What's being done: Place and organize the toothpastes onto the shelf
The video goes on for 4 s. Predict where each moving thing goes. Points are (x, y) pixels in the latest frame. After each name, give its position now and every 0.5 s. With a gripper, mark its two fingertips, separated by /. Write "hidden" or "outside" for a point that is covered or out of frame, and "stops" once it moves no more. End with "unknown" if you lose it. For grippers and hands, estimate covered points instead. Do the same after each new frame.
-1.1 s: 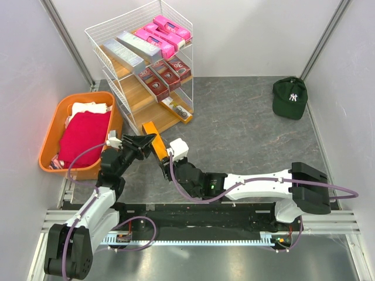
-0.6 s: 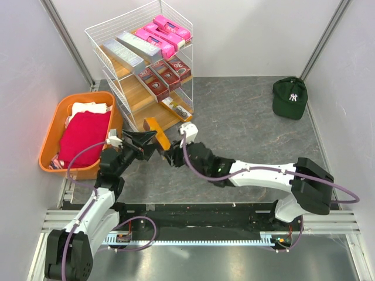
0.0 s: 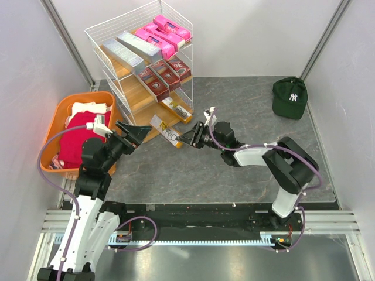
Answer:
yellow and white toothpaste box: (166, 131) (163, 126) (162, 120) (169, 110) (171, 111) stops
robot's left gripper: (142, 135)/(150, 126) (140, 138)/(149, 130) (138, 138)/(148, 131) (137, 140)/(148, 132) (137, 140)/(148, 132) (138, 140)/(148, 133) (136, 140)/(148, 134) (135, 141)/(148, 135) (135, 144)/(149, 139)
robot's right gripper: (176, 139)/(180, 140) (173, 134)/(176, 135) (171, 126)/(174, 128) (176, 116)/(178, 119) (178, 119)/(182, 125) (180, 118)/(188, 127) (186, 110)/(199, 115) (214, 117)/(232, 119) (229, 132)/(248, 135)

